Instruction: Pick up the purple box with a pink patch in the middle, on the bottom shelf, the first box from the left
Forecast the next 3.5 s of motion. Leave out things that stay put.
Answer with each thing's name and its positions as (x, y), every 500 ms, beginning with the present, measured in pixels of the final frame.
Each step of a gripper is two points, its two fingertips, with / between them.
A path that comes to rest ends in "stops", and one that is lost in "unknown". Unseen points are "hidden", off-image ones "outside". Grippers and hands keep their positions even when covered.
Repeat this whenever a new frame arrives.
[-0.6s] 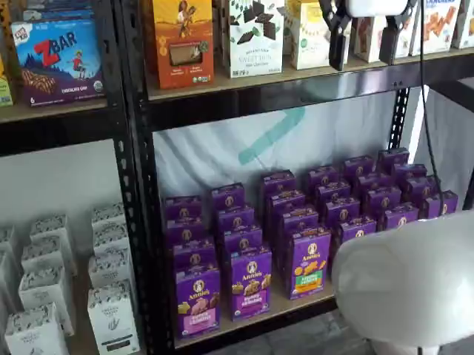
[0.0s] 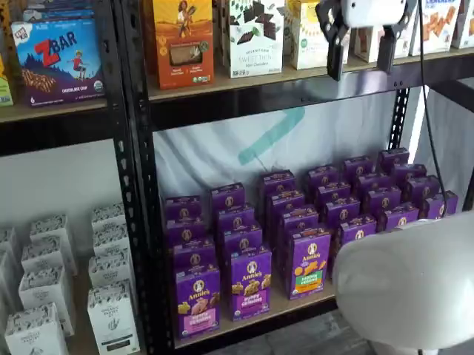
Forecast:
black two-finger gripper: (338, 81)/(387, 74) (320, 119)/(367, 112) (303, 157)/(346, 151) (286, 195)/(326, 189) (269, 216)/(308, 210) (253, 237)/(291, 231) (238, 254)/(275, 247) (227, 264)/(262, 258)

